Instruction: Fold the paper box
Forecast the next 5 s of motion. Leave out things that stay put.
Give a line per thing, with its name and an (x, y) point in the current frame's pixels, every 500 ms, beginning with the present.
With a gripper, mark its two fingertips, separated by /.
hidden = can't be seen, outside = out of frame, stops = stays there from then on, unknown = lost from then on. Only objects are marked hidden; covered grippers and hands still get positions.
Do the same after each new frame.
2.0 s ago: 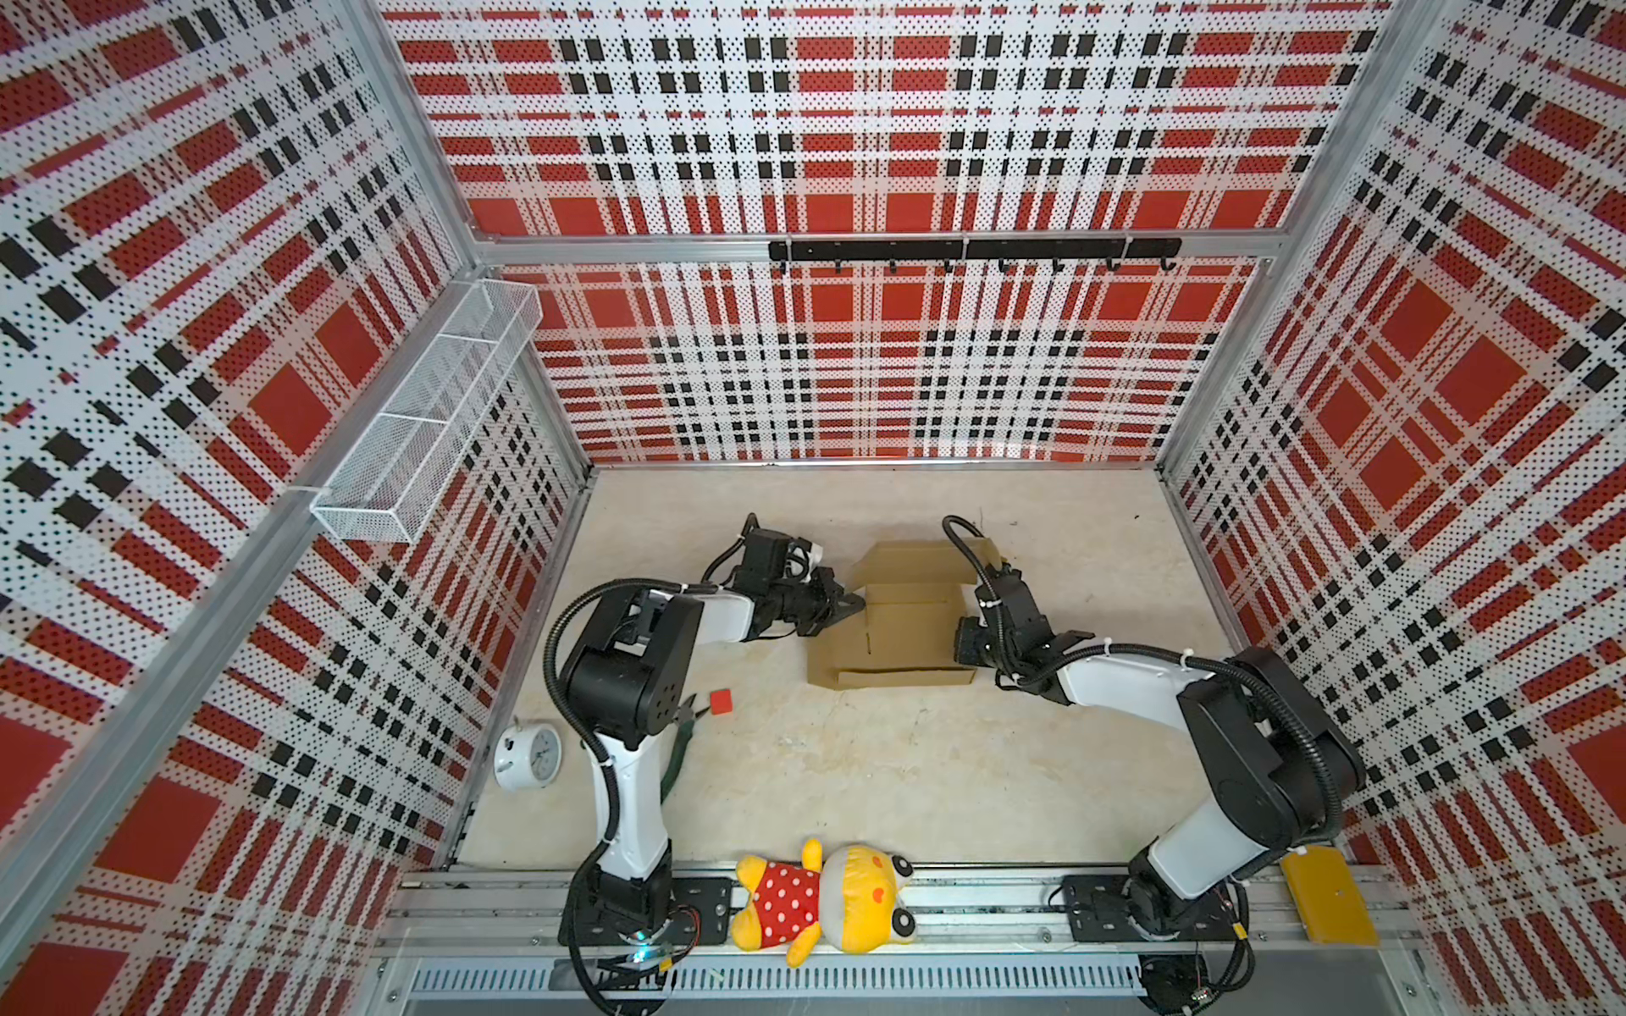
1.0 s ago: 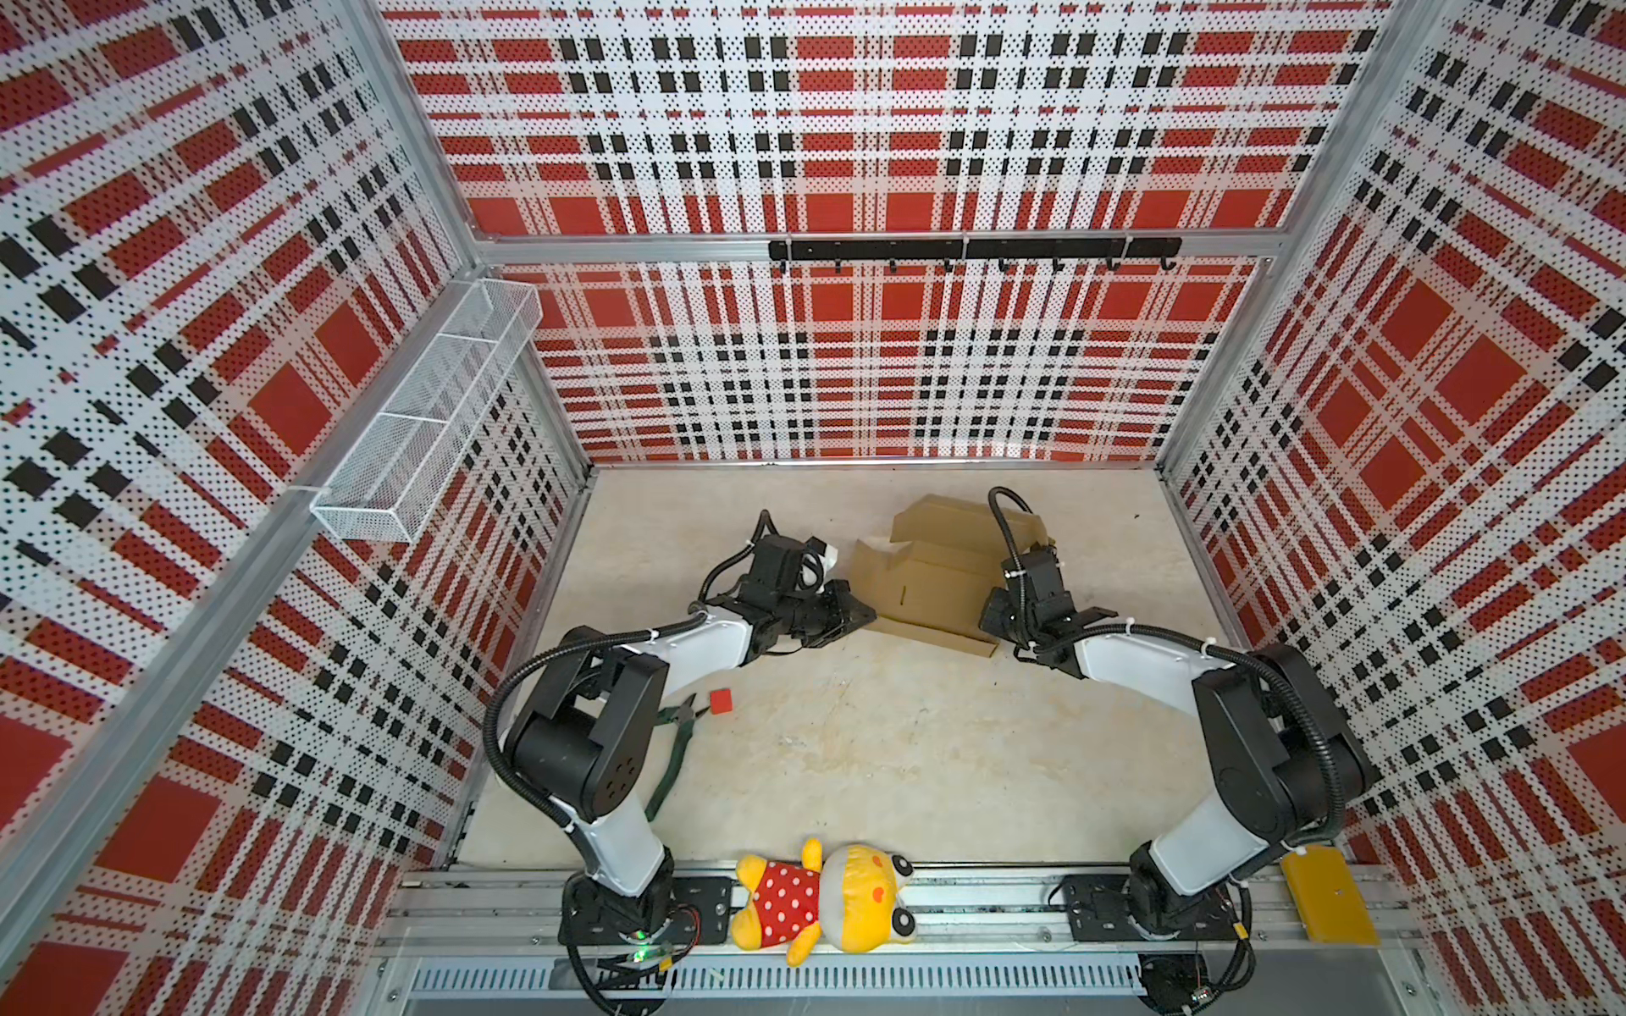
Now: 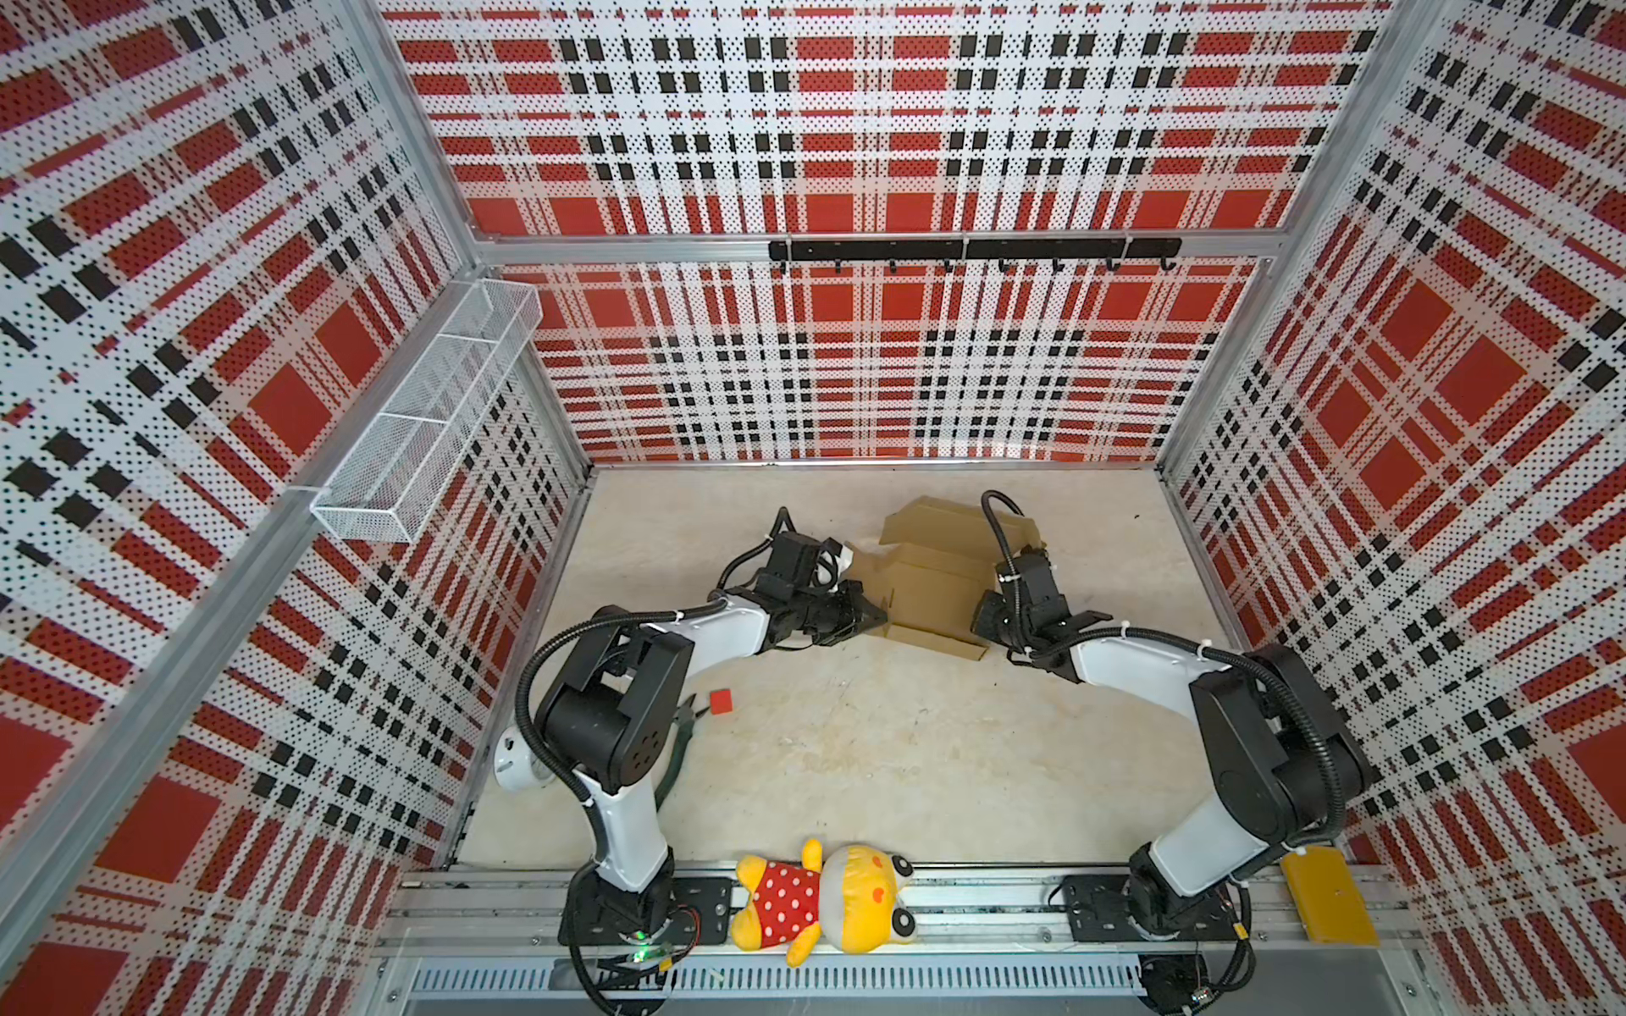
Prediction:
robot's left gripper: (885, 619)/(885, 619) (886, 615)/(886, 615) (891, 620)/(891, 620) (884, 603)/(885, 603) (827, 558)/(847, 552) (797, 561)/(819, 552) (818, 570)/(832, 565) (834, 574)/(848, 570) (838, 584)/(849, 579) (837, 593)/(847, 588) (847, 600)/(856, 595)

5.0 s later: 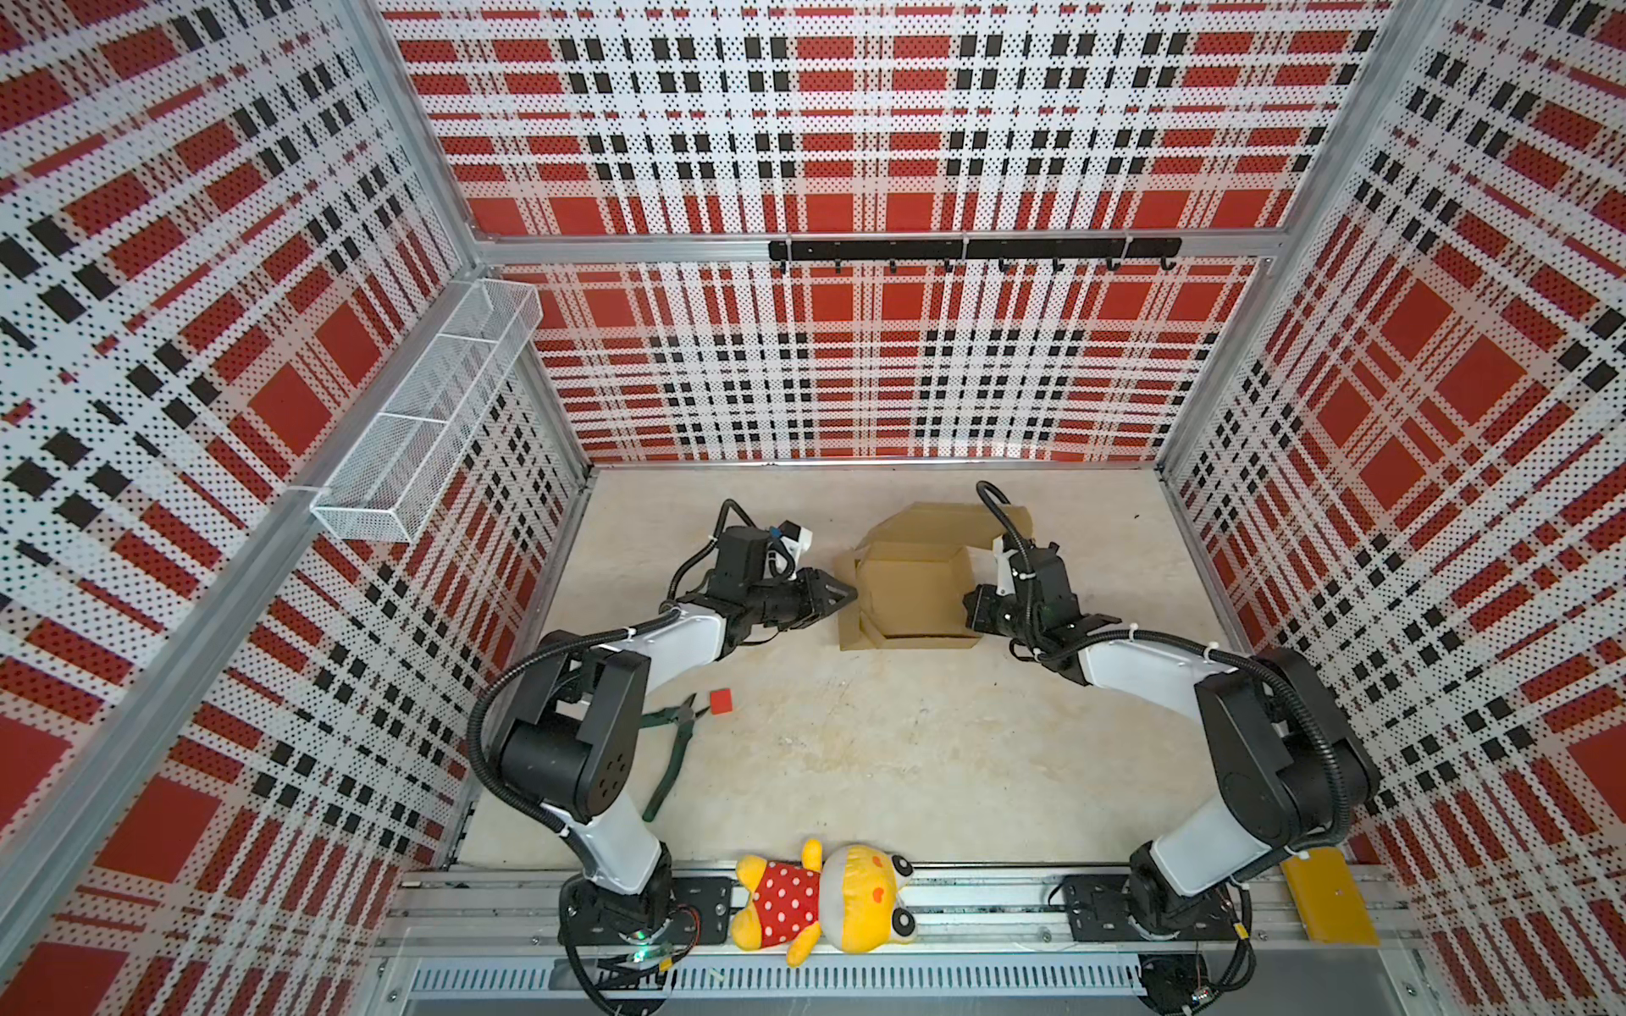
robot's left gripper: (847, 600)/(856, 595) (843, 593)/(853, 587) (804, 579)/(818, 571) (834, 590)/(845, 584) (847, 597)/(857, 592) (848, 604)/(858, 598) (850, 610)/(864, 600) (860, 619)/(870, 612) (866, 628)/(879, 619) (875, 630)/(891, 619) (879, 625)/(893, 618)

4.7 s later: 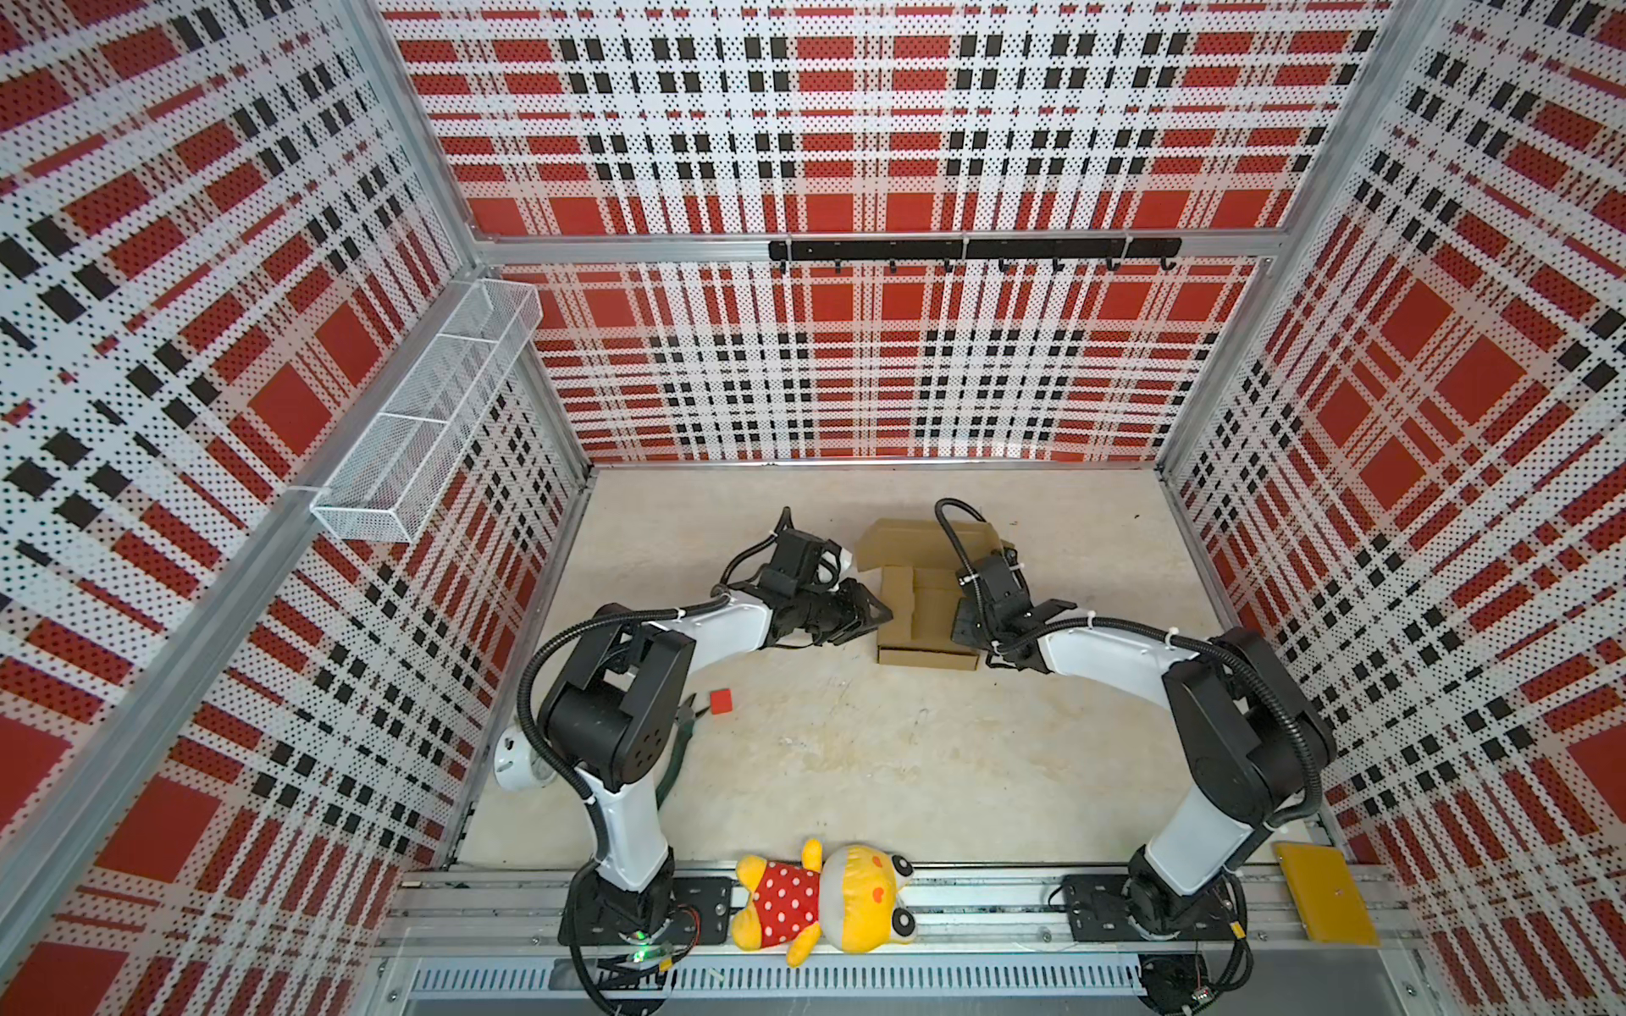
brown cardboard box: (927, 592) (922, 594) (907, 597) (897, 594) (882, 599) (879, 597) (887, 584) (931, 637) (942, 646) stops
robot's left gripper: (879, 625)/(892, 617) (872, 627)/(887, 622) (850, 626)/(866, 623) (835, 622)/(852, 621) (829, 624)/(840, 624) (827, 621)/(831, 622) (827, 617)/(829, 617) (869, 642)/(870, 643) (883, 639)/(887, 645) (882, 639)/(893, 653) (889, 651)/(891, 652)
robot's right gripper: (973, 621)/(977, 622) (967, 622)/(970, 623) (947, 627)/(950, 628) (937, 626)/(940, 627) (920, 634)/(924, 635) (910, 627)/(930, 634) (953, 640)/(979, 650) (1013, 614)/(1034, 626) (960, 624)/(969, 632) stops

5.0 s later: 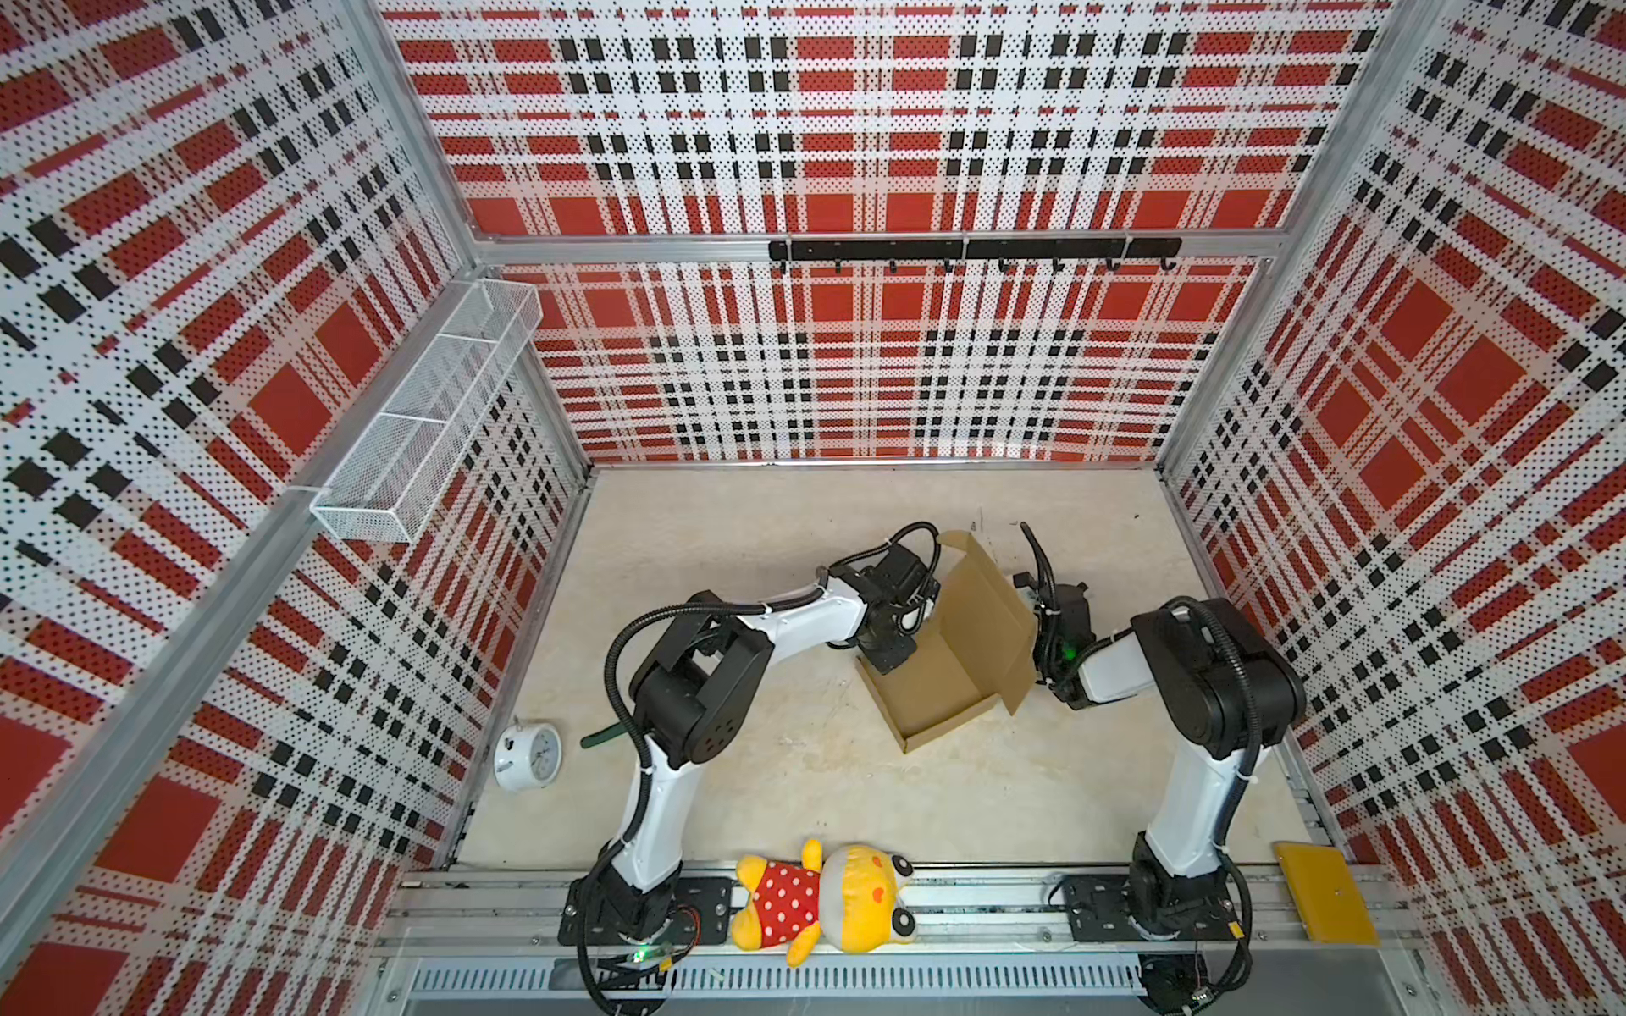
brown cardboard box: (945, 643) (917, 605) (871, 579) (880, 581) (894, 584) stops
robot's left gripper: (889, 651)/(891, 652) (850, 620)/(855, 624) (794, 608)/(819, 615) (808, 616)/(843, 620) (842, 632)/(878, 632) (804, 596)/(850, 598) (727, 563)/(779, 561) (657, 558)/(711, 545) (650, 558)/(703, 543) stops
robot's right gripper: (950, 628)/(958, 634) (993, 602)/(1007, 612) (1022, 596)/(1053, 605) (973, 627)/(1013, 622) (946, 635)/(987, 622) (904, 640)/(943, 614) (826, 688)/(848, 642) (755, 713)/(764, 665) (736, 719)/(742, 677) (721, 724)/(724, 688) (715, 723)/(717, 699)

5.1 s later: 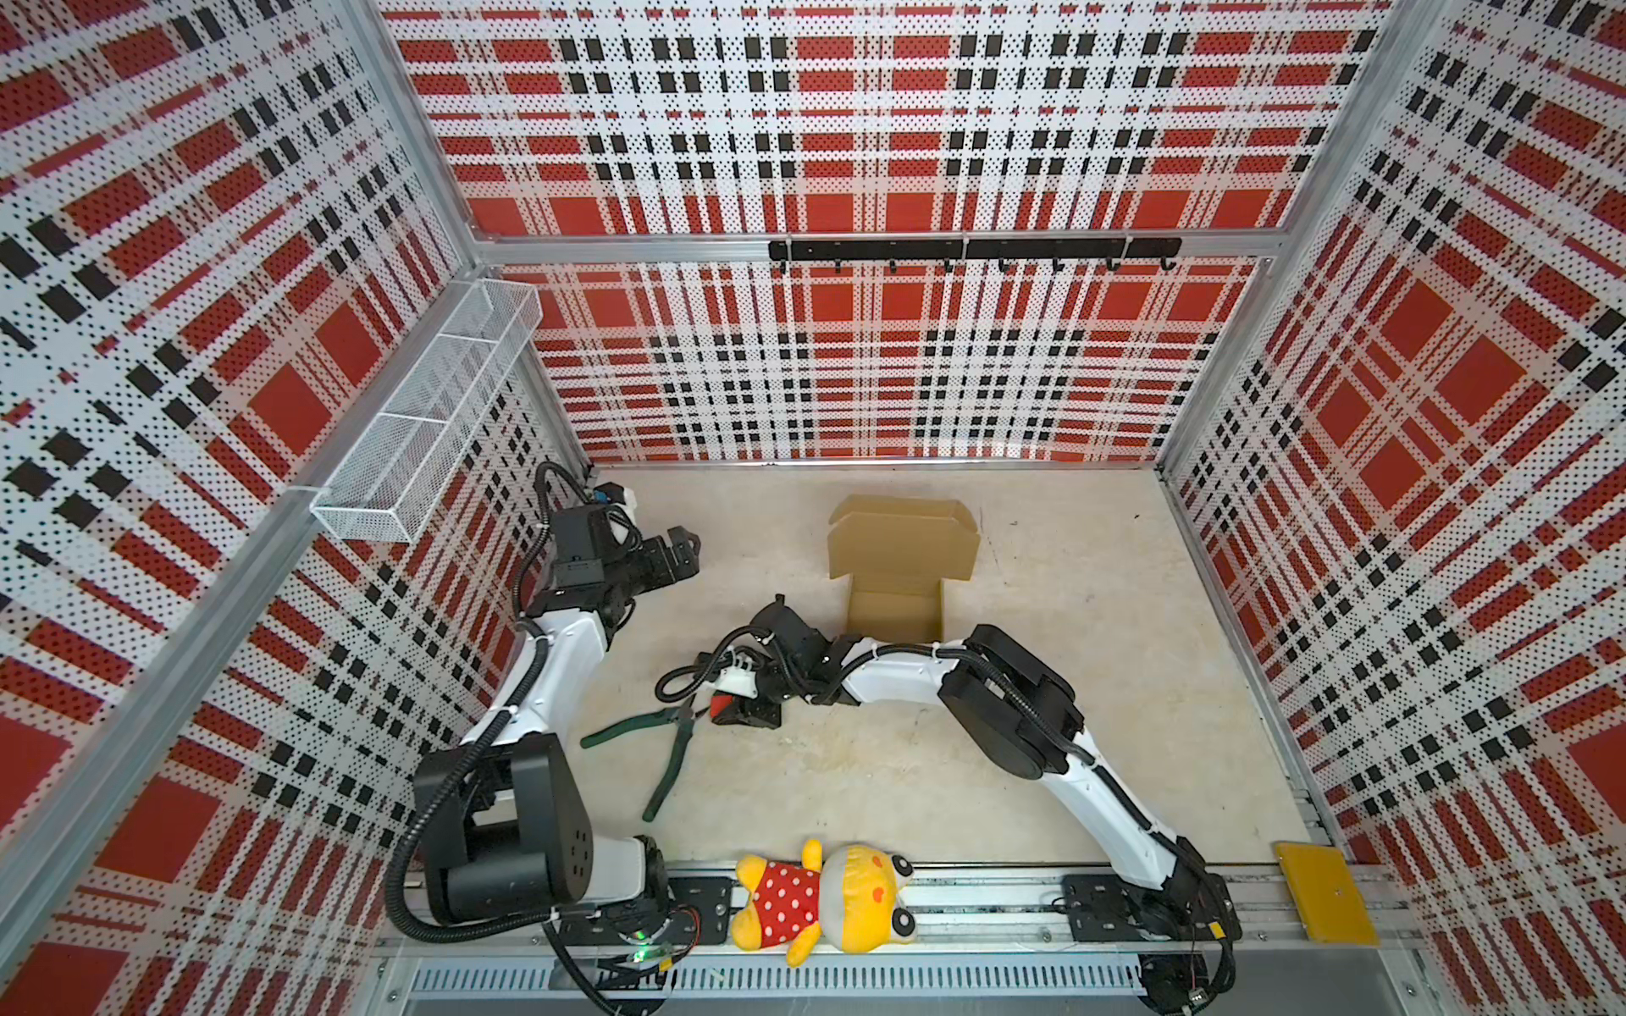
small red cube: (719, 704) (757, 716) (823, 673) (879, 620) hidden hidden (907, 627) (907, 627) (907, 627) (899, 634) (886, 646)
robot's left gripper: (643, 558)/(696, 542) (644, 557)/(697, 540) (647, 557)/(699, 541) (648, 557)/(699, 541) (657, 557)/(706, 539) (701, 530)/(745, 527) (767, 517)/(806, 527) (812, 523)/(842, 538) (832, 526)/(848, 534) (837, 529)/(845, 532) (843, 533)/(849, 535)
robot's right gripper: (717, 722)/(718, 700) (755, 732)/(757, 714) (819, 685)/(825, 668) (873, 627)/(884, 614) (884, 614)/(907, 596) (904, 600)/(928, 583) (969, 580)/(994, 568) (997, 536)/(1018, 531) (978, 538)/(995, 532) (958, 568)/(973, 560) (956, 594)/(972, 584)

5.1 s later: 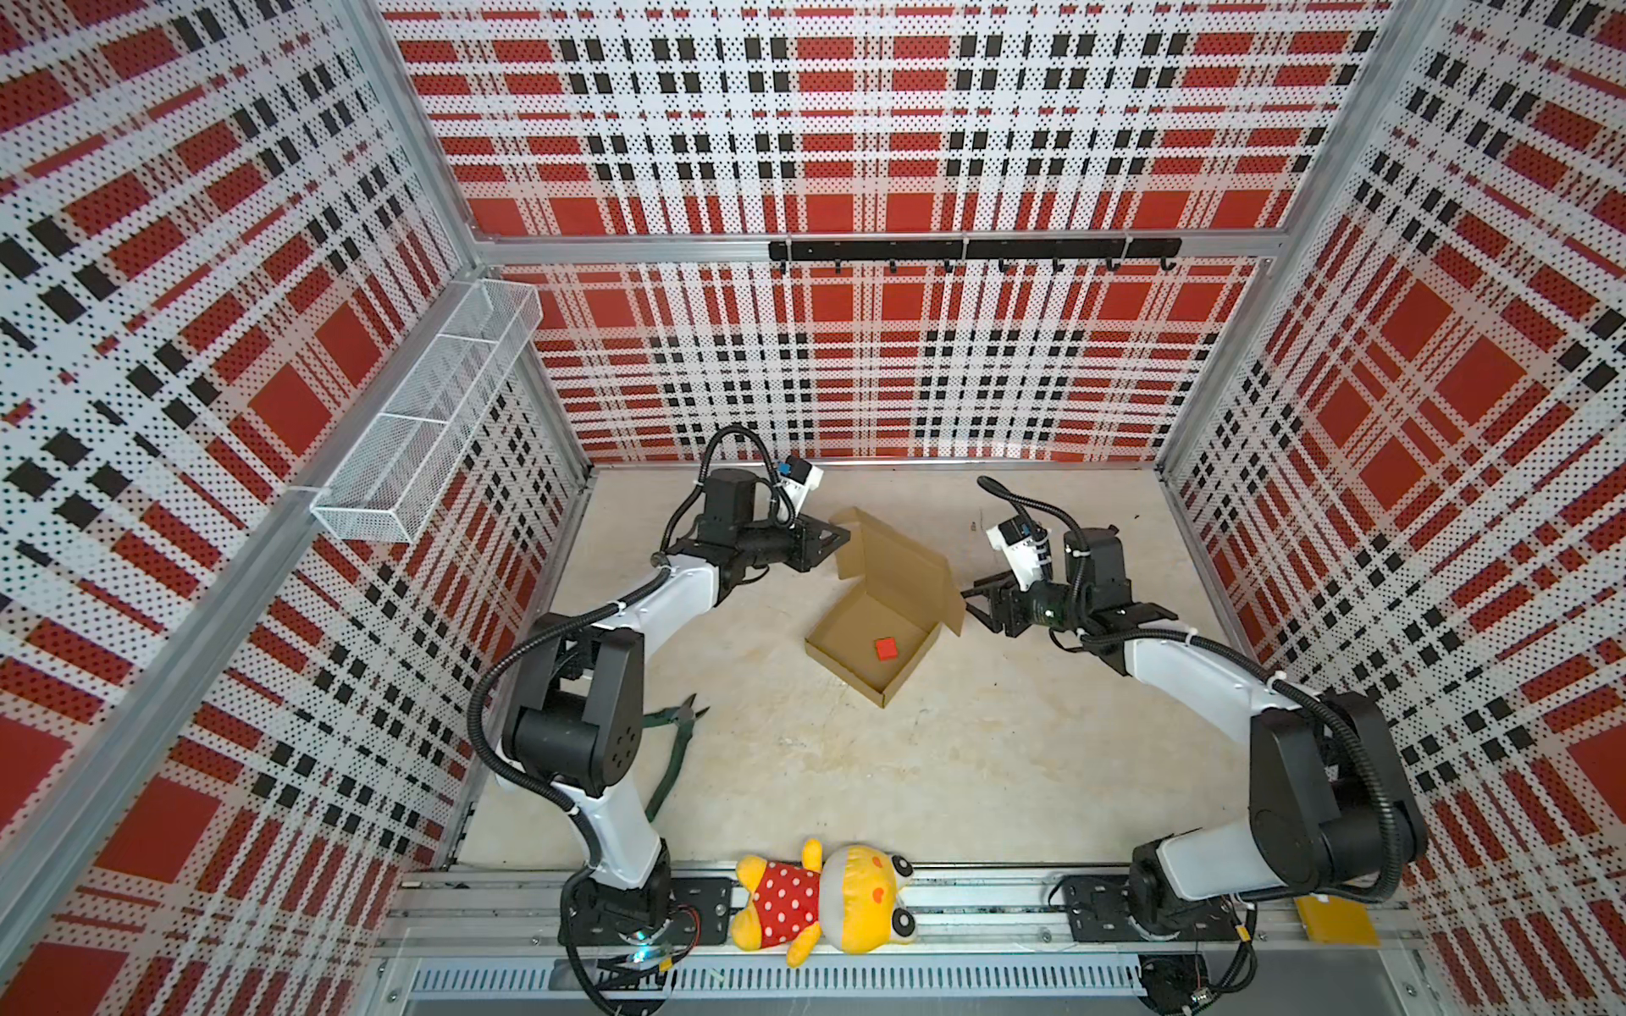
brown cardboard box: (884, 607) (882, 610) (867, 609) (861, 609) (864, 612) (858, 612) (852, 613) (845, 607) (837, 602) stops
robot's left gripper: (843, 533)/(849, 536) (851, 544)/(855, 546) (851, 545)/(855, 546) (858, 547)/(861, 549) (862, 550)/(866, 552) (850, 557)/(854, 558) (834, 561)/(838, 562) (792, 567)/(812, 570) (720, 555)/(750, 550) (768, 575)/(808, 572) (762, 600)/(807, 598)
robot's right gripper: (957, 599)/(973, 588) (955, 616)/(970, 604) (938, 637)/(952, 621) (914, 654)/(925, 629) (904, 638)/(918, 616) (889, 647)/(901, 626) (882, 653)/(894, 634) (872, 651)/(883, 632) (870, 654)/(880, 636) (873, 652)/(884, 634) (855, 624)/(869, 607)

